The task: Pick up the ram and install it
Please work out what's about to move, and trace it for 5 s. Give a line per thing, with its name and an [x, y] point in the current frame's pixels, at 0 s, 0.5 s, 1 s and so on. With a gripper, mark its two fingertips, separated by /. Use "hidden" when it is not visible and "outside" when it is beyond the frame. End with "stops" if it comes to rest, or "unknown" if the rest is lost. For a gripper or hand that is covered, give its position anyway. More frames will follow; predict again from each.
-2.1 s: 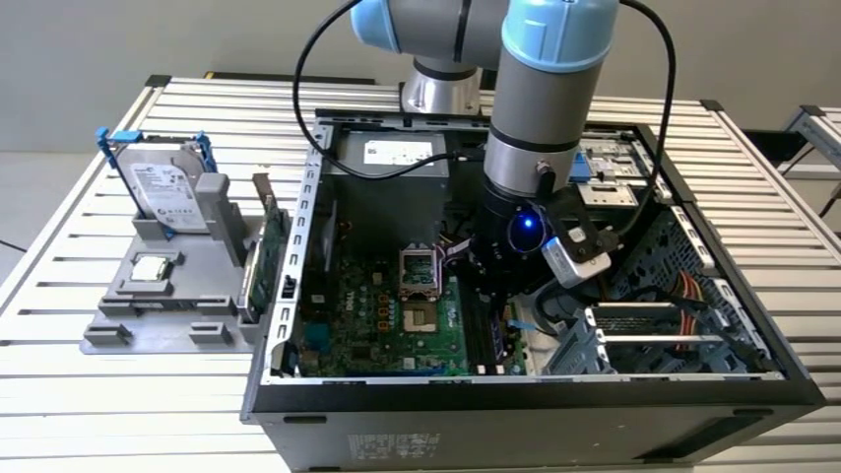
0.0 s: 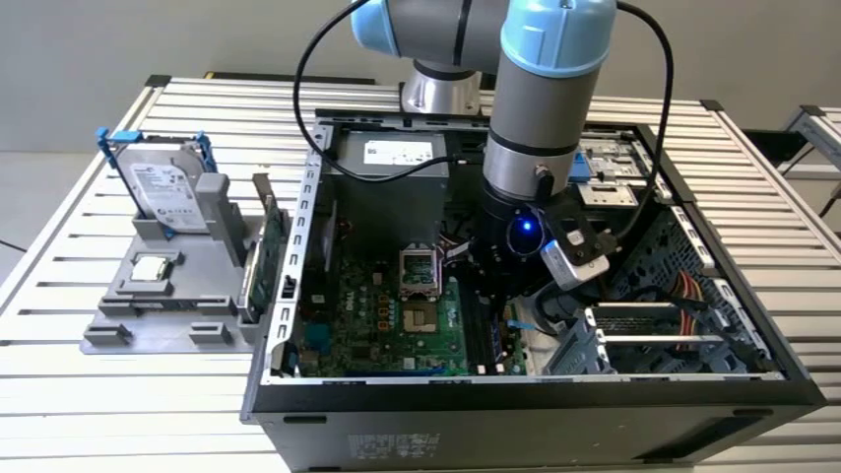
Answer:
gripper: [493, 315]/[493, 315] [493, 315]/[493, 315] [493, 316]/[493, 316] [494, 315]/[494, 315] [494, 315]/[494, 315] [493, 317]/[493, 317] [493, 318]/[493, 318] [529, 308]/[458, 312] [533, 302]/[460, 306] [539, 291]/[463, 295] [517, 291]/[488, 292]

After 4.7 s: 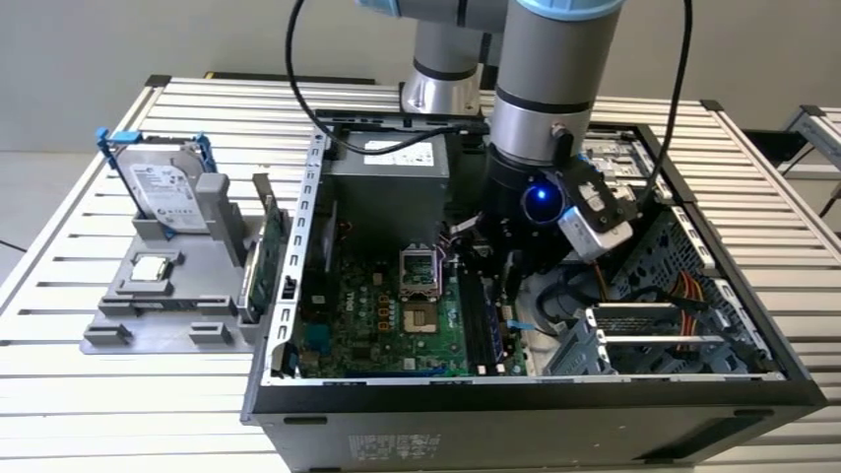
gripper: [541, 286]/[465, 290] [502, 295]/[502, 295] stops

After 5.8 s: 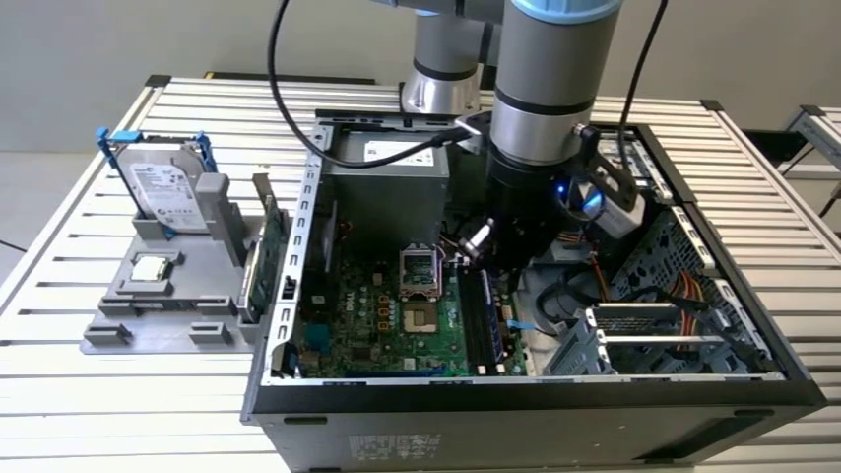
gripper: [506, 287]/[506, 287] [506, 286]/[506, 286] [505, 285]/[505, 285] [505, 285]/[505, 285] [506, 285]/[506, 285] [500, 285]/[500, 285] [493, 285]/[493, 285] [491, 283]/[491, 283] [490, 276]/[490, 276] [488, 270]/[488, 270] [488, 269]/[488, 269]

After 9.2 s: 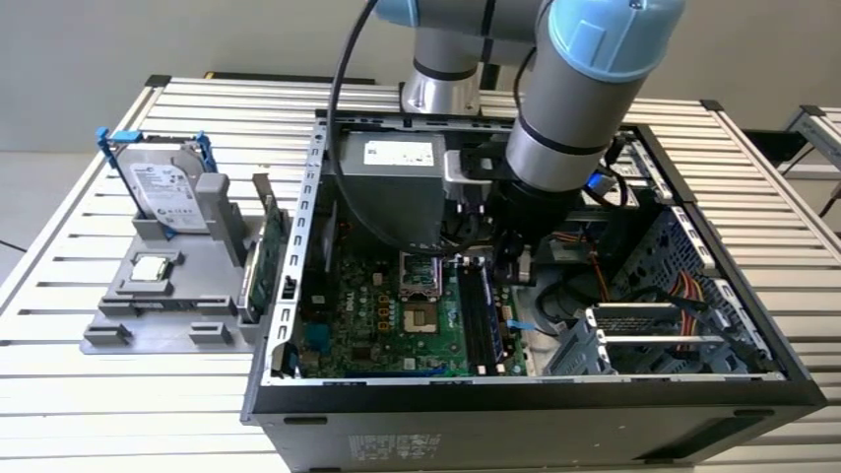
gripper: [495, 280]/[495, 280] [493, 284]/[493, 284] [495, 278]/[495, 278] [499, 267]/[499, 267] [503, 256]/[503, 256] [504, 253]/[504, 253] [504, 253]/[504, 253] [504, 253]/[504, 253] [503, 259]/[503, 259] [504, 274]/[504, 274] [502, 280]/[502, 280]

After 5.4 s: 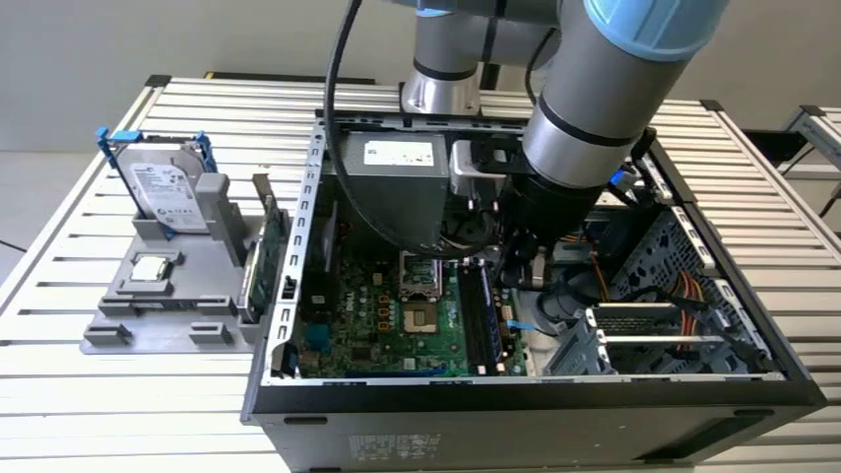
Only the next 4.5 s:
gripper: [501, 284]/[501, 284] [499, 288]/[499, 288] [497, 293]/[497, 293] [495, 297]/[495, 297] [494, 301]/[494, 301] [494, 302]/[494, 302] [497, 292]/[497, 292] [501, 281]/[501, 281] [506, 269]/[506, 269] [511, 255]/[511, 255]

